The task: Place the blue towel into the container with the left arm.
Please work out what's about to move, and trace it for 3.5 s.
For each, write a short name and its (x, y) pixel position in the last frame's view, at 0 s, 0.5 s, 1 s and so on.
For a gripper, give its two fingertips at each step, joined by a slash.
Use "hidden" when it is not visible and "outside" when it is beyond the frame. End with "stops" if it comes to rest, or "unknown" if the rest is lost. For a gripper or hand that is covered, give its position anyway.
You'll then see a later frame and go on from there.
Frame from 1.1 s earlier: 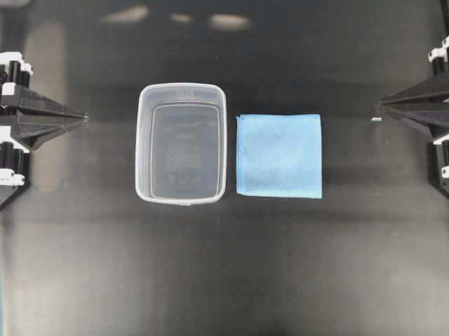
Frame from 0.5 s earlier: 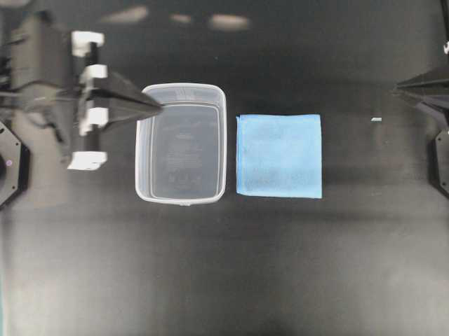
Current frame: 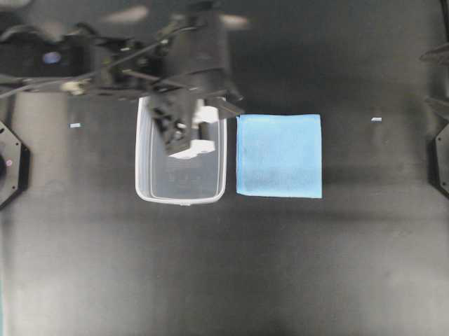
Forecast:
blue towel: (279, 155) (279, 155) (279, 155) (281, 158) (264, 125) (241, 127) (215, 138) (190, 149)
robot's left gripper: (240, 91)/(242, 112) (285, 106)/(286, 155) (282, 137)/(281, 180) (280, 160)/(280, 166) (282, 121)/(282, 129) (188, 117)/(188, 125) (179, 128)/(179, 136) (180, 108)/(180, 157)

